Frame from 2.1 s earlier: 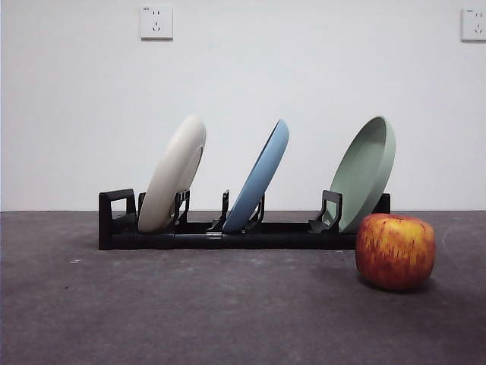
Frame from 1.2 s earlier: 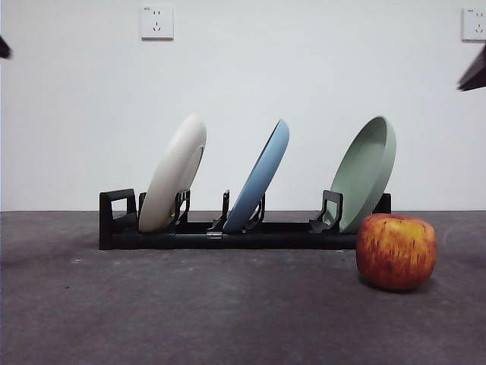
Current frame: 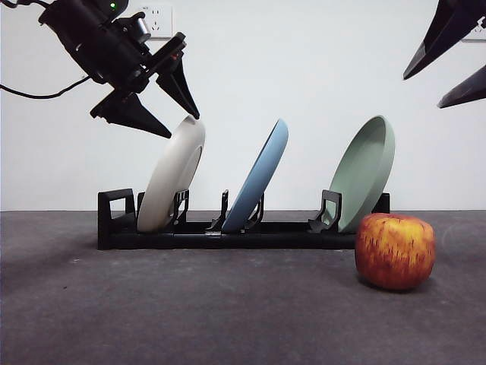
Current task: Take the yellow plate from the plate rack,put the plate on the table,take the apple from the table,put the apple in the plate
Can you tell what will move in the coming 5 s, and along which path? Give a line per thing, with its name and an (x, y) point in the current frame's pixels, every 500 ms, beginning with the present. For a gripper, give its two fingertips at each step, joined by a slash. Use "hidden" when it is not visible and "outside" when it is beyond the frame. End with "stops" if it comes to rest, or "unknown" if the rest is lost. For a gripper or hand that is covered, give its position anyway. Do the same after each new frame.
pale cream plate: (172, 174) (174, 161) (175, 93) (169, 79) (199, 215) (196, 276) stops
red-yellow apple: (396, 252) (396, 252) (396, 252) (396, 252) (396, 252) (396, 252) (396, 252) (402, 252) (350, 209) (243, 192) (209, 249)
left gripper: (198, 118)/(170, 137) (199, 112)/(188, 113) (215, 59)/(204, 56) outside (260, 200)/(248, 189) (257, 288)/(243, 274) (272, 59)/(222, 62) outside outside outside outside
right gripper: (404, 78)/(439, 106) (404, 78)/(439, 106) (404, 78)/(439, 106) (403, 79)/(438, 107) (406, 81)/(441, 109) (408, 89)/(446, 116) (365, 100)/(433, 126) (357, 210)/(429, 210) (307, 223)/(380, 216) (201, 207)/(273, 201) (165, 268)/(242, 253)

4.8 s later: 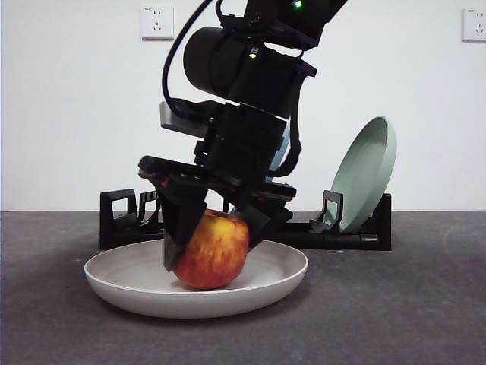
left gripper: outside outside outside outside outside (108, 3)/(103, 7) (37, 81)/(32, 90) (29, 68)/(24, 77) outside outside outside
right gripper: (169, 269)/(243, 252) (162, 266)/(240, 253) (160, 211)/(238, 211) (192, 68)/(257, 91) (302, 0)/(362, 6) outside (394, 89)/(399, 97) (396, 94)/(402, 102) stops

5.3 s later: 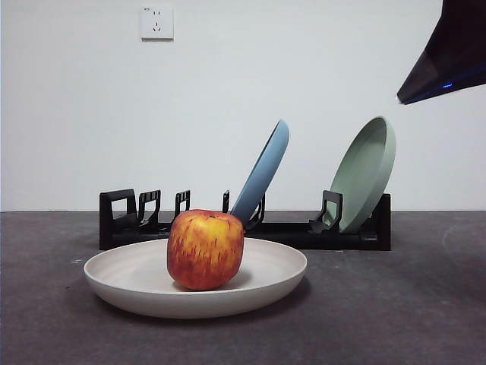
right gripper: (397, 96)/(402, 103) (409, 65)/(414, 73) outside outside outside outside outside outside outside outside outside

